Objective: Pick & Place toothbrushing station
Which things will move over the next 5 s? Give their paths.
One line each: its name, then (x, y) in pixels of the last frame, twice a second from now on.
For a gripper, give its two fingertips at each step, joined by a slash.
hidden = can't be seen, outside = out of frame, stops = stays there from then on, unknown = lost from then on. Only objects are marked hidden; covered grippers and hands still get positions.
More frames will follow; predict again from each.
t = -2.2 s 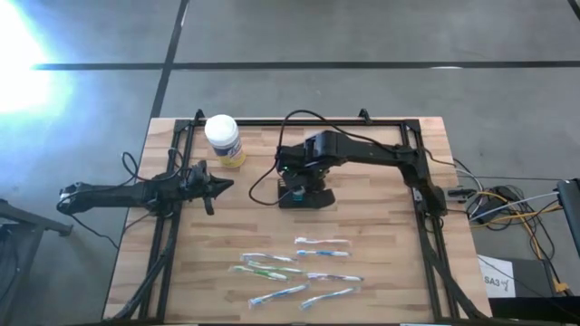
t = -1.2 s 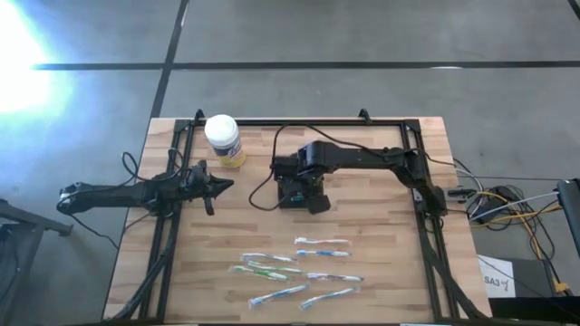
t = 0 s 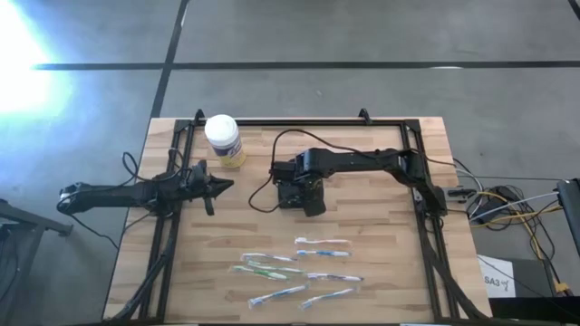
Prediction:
robot's right gripper: (303, 197)/(301, 193) (306, 198)/(304, 193) (302, 199)/(299, 190) (309, 193)/(306, 184) (311, 182)/(308, 173) (342, 187)/(341, 183) (356, 183)/(356, 182) (360, 185)/(360, 185) (358, 187)/(358, 187) (357, 188)/(357, 188) (342, 198)/(342, 197)

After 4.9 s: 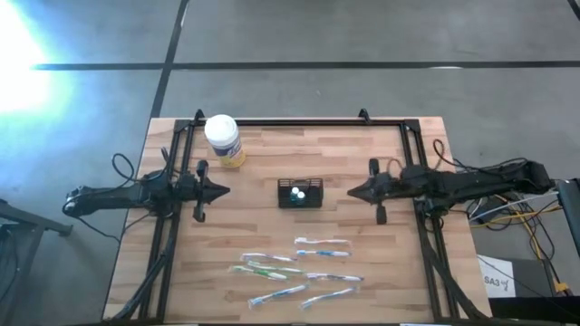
wrapped orange toothbrush: (323, 241) (323, 241) (323, 241) (323, 241) (323, 241) (323, 238) (325, 223) (327, 208) (330, 193) (333, 179) (321, 171)
robot's right gripper: (346, 194)/(346, 194) (334, 215)/(334, 215) (328, 232)/(329, 231) (322, 242)/(322, 232) (319, 245)/(319, 236) (320, 240)/(320, 239) (309, 228)/(309, 228) (323, 211)/(323, 210) (351, 199)/(351, 199) (342, 179)/(342, 179) (320, 169)/(320, 169)

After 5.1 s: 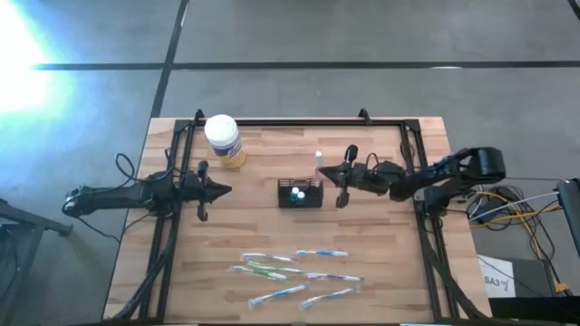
wrapped orange toothbrush: (318, 169) (314, 176) (313, 177) stops
robot's left gripper: (232, 190)/(232, 191) (232, 191)/(232, 191) (232, 191)/(232, 191) (232, 191)/(232, 191) (232, 191)/(232, 191) (232, 191)/(232, 191) (232, 191)/(232, 191) (234, 200)/(233, 201) (244, 198)/(244, 199) stops
robot's right gripper: (319, 169)/(319, 169) (315, 175)/(315, 175) (313, 178)/(313, 178) (313, 181)/(313, 180) (313, 182)/(315, 173) (341, 188)/(341, 178) (356, 189)/(356, 188) (354, 190)/(354, 189) (352, 191)/(352, 191) (342, 205)/(342, 205) (340, 224)/(340, 224)

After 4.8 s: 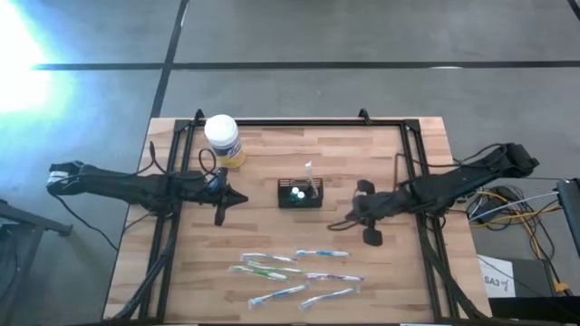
wrapped blue toothbrush: (324, 253) (324, 253) (324, 253) (324, 252) (322, 247) (317, 232) (312, 214) (299, 205) (289, 201) stops
robot's left gripper: (248, 198)/(248, 199) (249, 196)/(249, 196) (249, 196)/(249, 197) (249, 197)/(249, 197) (249, 197)/(249, 197) (249, 196)/(249, 197) (251, 190)/(251, 190) (253, 181)/(253, 190) (271, 181)/(269, 196) (282, 185)/(281, 200) (284, 188)/(283, 196)
robot's right gripper: (345, 220)/(345, 220) (334, 246)/(333, 242) (328, 261)/(326, 250) (332, 258)/(331, 248) (331, 250)/(331, 249) (321, 234)/(320, 233) (311, 208)/(311, 207) (298, 206)/(298, 205) (286, 200)/(286, 198) stops

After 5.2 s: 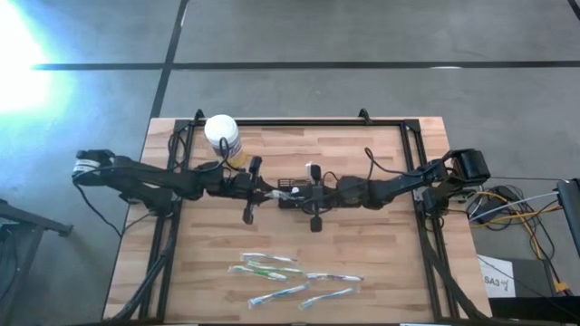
wrapped blue toothbrush: (285, 197) (266, 195) (246, 193) (232, 192) (226, 187) (223, 178) (247, 172) (273, 173) (280, 179) (285, 182) (286, 183)
robot's left gripper: (283, 192)/(283, 193) (276, 194)/(276, 195) (245, 186)/(245, 186) (234, 190)/(234, 190) (231, 192)/(231, 193) (228, 178)/(228, 179) (254, 170)/(254, 170) (273, 168)/(273, 169) (281, 173)/(281, 173) (287, 178)/(287, 178) (287, 176)/(287, 180)
robot's right gripper: (287, 198)/(287, 197) (287, 202)/(287, 195) (310, 202)/(310, 196) (346, 193)/(346, 193) (356, 189)/(356, 189) stops

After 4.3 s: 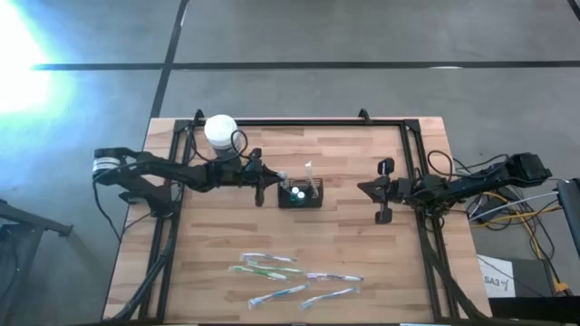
robot's left gripper: (285, 176)/(285, 176) (287, 177)/(288, 179) (286, 173)/(287, 181) (275, 172)/(276, 182) (250, 180)/(248, 191) (230, 187)/(230, 187) stops
robot's right gripper: (358, 185)/(358, 185) (358, 185)/(358, 185) (358, 185)/(358, 185) (357, 185)/(357, 185) (357, 185)/(357, 185) (357, 185)/(357, 185) (356, 186)/(356, 186) (356, 186)/(356, 186) (355, 186)/(355, 186) (341, 193)/(341, 193) (339, 228)/(339, 228)

